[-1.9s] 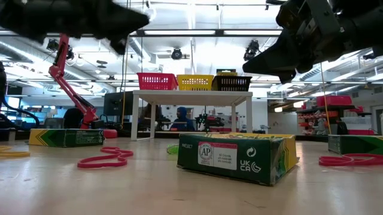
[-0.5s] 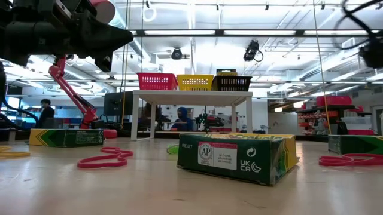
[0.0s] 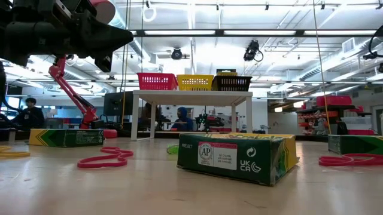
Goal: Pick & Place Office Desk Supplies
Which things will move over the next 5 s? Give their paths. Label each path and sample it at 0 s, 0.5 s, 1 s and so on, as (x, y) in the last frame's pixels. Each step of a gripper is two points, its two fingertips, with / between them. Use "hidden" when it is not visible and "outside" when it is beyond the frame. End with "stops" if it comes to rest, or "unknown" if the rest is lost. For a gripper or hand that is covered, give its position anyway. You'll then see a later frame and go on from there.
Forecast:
yellow and green crayon box: (372, 146) (364, 145) (354, 145) (354, 145) (342, 145) (337, 145) (337, 145) (337, 145) (337, 145) (337, 144) (334, 141)
robot's right gripper: outside outside outside outside outside outside (347, 113)/(347, 113) outside outside (378, 151)/(382, 153) (374, 136)/(374, 136)

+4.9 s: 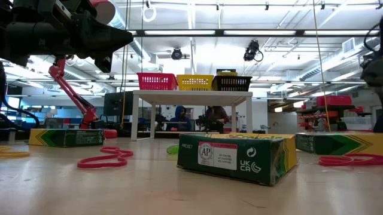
yellow and green crayon box: (337, 144) (319, 131) (300, 121) (285, 120) (284, 119) (282, 120) (278, 118) (262, 85) (239, 35) (230, 55) (228, 65)
robot's right gripper: (375, 144)/(376, 144) (361, 108)/(361, 108) (311, 90)/(311, 90) (286, 86)/(287, 87) (277, 64)/(290, 79) (273, 92)/(289, 99) (265, 111)/(276, 114) (260, 82)/(264, 85) (234, 25)/(235, 27) (228, 53)/(227, 54) (225, 62)/(224, 62)

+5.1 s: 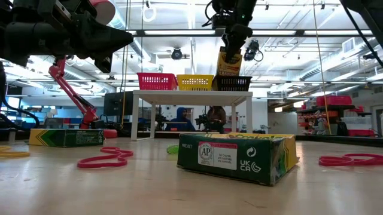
yellow and green crayon box: (229, 66) (231, 72) (231, 73) (232, 76) (232, 77) (232, 77) (230, 78) stops
robot's left gripper: (133, 39)/(132, 37) (133, 39)/(132, 37) (133, 39)/(132, 37) (133, 39)/(132, 37) (133, 39)/(132, 37) (133, 39)/(132, 37) (133, 39)/(132, 37) (133, 39)/(132, 37) (133, 39)/(132, 37) (133, 29)/(132, 27) (134, 35)/(133, 32)
robot's right gripper: (227, 62)/(225, 62) (228, 71)/(226, 71) (228, 71)/(226, 71) (229, 73)/(227, 72) (229, 76)/(228, 75) (230, 76)/(228, 75) (229, 76)/(227, 75) (229, 76)/(226, 73) (233, 54)/(233, 50) (243, 62)/(244, 62) (250, 84)/(250, 84)

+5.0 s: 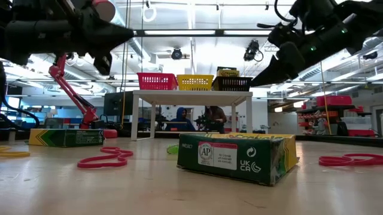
long red rubber band: hidden hidden hidden (241, 122) (224, 110) (216, 100) (196, 83) (171, 37) (160, 62) (163, 75) hidden
robot's left gripper: (134, 35)/(133, 32) (140, 90)/(140, 89) (144, 108)/(143, 108) (154, 99)/(153, 97) (178, 83)/(180, 76) (208, 86)/(211, 81) (198, 69)/(198, 69) (175, 22)/(175, 22) (164, 44)/(164, 44) (165, 65)/(166, 65) (155, 64)/(160, 61)
robot's right gripper: (250, 84)/(250, 84) (254, 103)/(253, 104) (251, 146)/(251, 144) (243, 122)/(243, 122) (219, 82)/(219, 83) (211, 70)/(211, 70) (208, 58)/(208, 59) (210, 54)/(213, 57) (212, 56)/(212, 57) (213, 60)/(213, 60) (213, 60)/(213, 60)

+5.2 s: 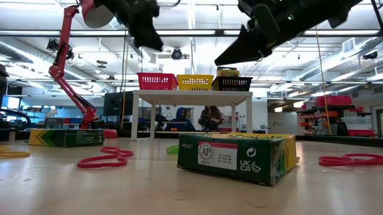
twisted red rubber band: (106, 158) (106, 158) (106, 158) (106, 158) (108, 156) (120, 131) (145, 72) (160, 36) hidden hidden hidden
robot's left gripper: (162, 51)/(163, 46) (157, 48)/(156, 47) (136, 106)/(127, 98) (136, 143)/(113, 140) (122, 156)/(109, 159) (131, 123)/(131, 123) (155, 35)/(155, 35) (157, 38)/(157, 38) (157, 72)/(157, 72) (162, 67)/(162, 68) (170, 41)/(170, 41)
robot's right gripper: (215, 62)/(215, 62) (221, 75)/(221, 75) (225, 79)/(225, 79) (227, 82)/(227, 82) (227, 82)/(227, 82) (227, 82)/(227, 82) (227, 81)/(227, 81) (227, 81)/(227, 81) (227, 81)/(227, 82) (227, 81)/(227, 82) (228, 85)/(228, 85)

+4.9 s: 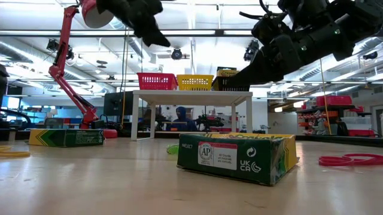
robot's left gripper: (169, 45)/(169, 45) (162, 34)/(162, 33) (155, 52)/(155, 52) (160, 68)/(160, 68) (160, 70)/(160, 70) stops
robot's right gripper: (228, 83)/(228, 83) (229, 86)/(229, 86) (231, 103)/(232, 104) (225, 124)/(222, 120) (225, 143)/(220, 139) (217, 141)/(216, 140) (217, 145)/(214, 141) (211, 137)/(211, 136) (203, 80)/(203, 80) (216, 119)/(213, 118) (216, 140)/(214, 137)

